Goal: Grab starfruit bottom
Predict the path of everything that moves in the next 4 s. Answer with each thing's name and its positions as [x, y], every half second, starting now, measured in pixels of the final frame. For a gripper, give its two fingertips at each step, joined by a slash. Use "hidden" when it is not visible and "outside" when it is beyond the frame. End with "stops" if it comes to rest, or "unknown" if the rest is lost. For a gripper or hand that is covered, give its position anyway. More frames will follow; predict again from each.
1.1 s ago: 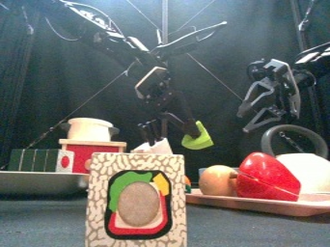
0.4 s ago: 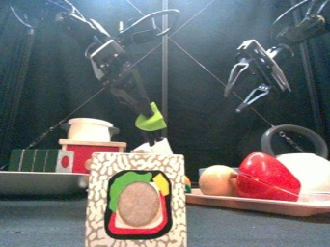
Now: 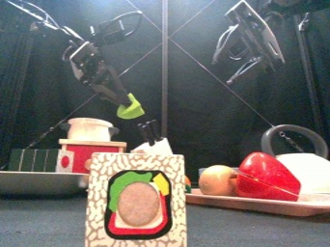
green toy starfruit piece: [131, 108] [115, 81] [117, 83] [117, 85] stops
left gripper: [130, 103]/[124, 107] [112, 75]/[107, 81] [113, 78]/[108, 84] [113, 79]/[108, 86] stops
right gripper: [213, 63]/[228, 84] [227, 83]/[253, 101] [226, 113]/[257, 131] [239, 138]/[272, 156] [252, 163]/[287, 181] [250, 174]/[286, 190] [246, 177]/[283, 192] [248, 177]/[278, 190] [251, 177]/[271, 186]

